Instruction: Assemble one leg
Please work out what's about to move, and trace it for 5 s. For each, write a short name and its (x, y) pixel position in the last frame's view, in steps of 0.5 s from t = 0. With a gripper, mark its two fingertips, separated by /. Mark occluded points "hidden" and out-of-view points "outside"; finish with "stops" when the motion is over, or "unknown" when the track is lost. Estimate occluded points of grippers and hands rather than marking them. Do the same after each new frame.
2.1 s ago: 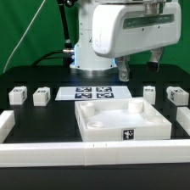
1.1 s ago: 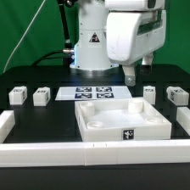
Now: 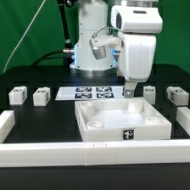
white square tabletop: (121, 119) (121, 119) (121, 119) (121, 119) (123, 120) (125, 122) (130, 123) (140, 125) (148, 127) stops
gripper: (127, 96)/(121, 86) (126, 97)/(119, 86) (111, 103)/(101, 91) (112, 116)/(102, 103) (110, 115)/(103, 105) (107, 110)/(106, 109) (107, 110)/(106, 109) (123, 113)/(122, 111) (136, 115)/(136, 114) (137, 118)/(135, 112) (138, 122)/(134, 108)

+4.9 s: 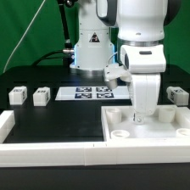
gripper: (138, 121)/(134, 109) (141, 118)/(138, 105) (160, 94)/(157, 85) (155, 94)/(163, 86) (164, 89)/(187, 85) (173, 87)/outside (169, 86)/outside (169, 88)/outside (170, 96)/outside (169, 98)/outside (175, 98)/(185, 97)

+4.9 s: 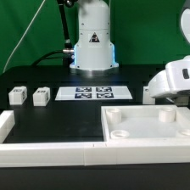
white table leg with tags: (178, 96) (178, 84) (179, 72) (179, 72) (180, 70) (182, 73) (185, 83) (182, 85) (181, 88) (184, 93) (187, 99)
gripper: (175, 98)/(185, 97) (175, 97)/(186, 97) (177, 67)/(188, 67) (177, 80)/(188, 79) (176, 66)/(188, 65) (181, 64)/outside (182, 75)/outside (182, 76)/outside (178, 82)/outside (179, 83)/outside (185, 89)/outside

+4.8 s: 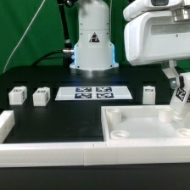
white table leg with tags: (184, 96) (188, 102) (188, 106) (188, 109) (186, 111) (184, 112) (183, 112) (183, 112) (183, 112) (183, 112) (186, 111)
gripper: (181, 87)/outside (188, 93)/outside (188, 98)/outside (187, 100)/outside (181, 103)/outside (173, 104)/outside (171, 104)/outside (176, 99)/outside (173, 102)/outside (176, 100)/outside (183, 98)/outside

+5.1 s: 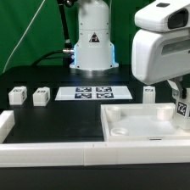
gripper: (183, 98)/outside (182, 97)/outside (182, 96)/outside (177, 96)/outside (175, 100)/outside (173, 107)/outside (179, 106)/outside (180, 105)/outside (176, 104)/outside (177, 102)/outside (173, 102)/outside

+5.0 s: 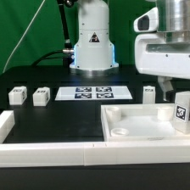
gripper: (173, 102)/outside (167, 103)/outside (172, 105)/outside (176, 106)/outside (182, 105)/outside (178, 104)/outside (178, 103)/outside (180, 102)/outside (179, 101)/outside (170, 102)/outside (167, 105)/outside

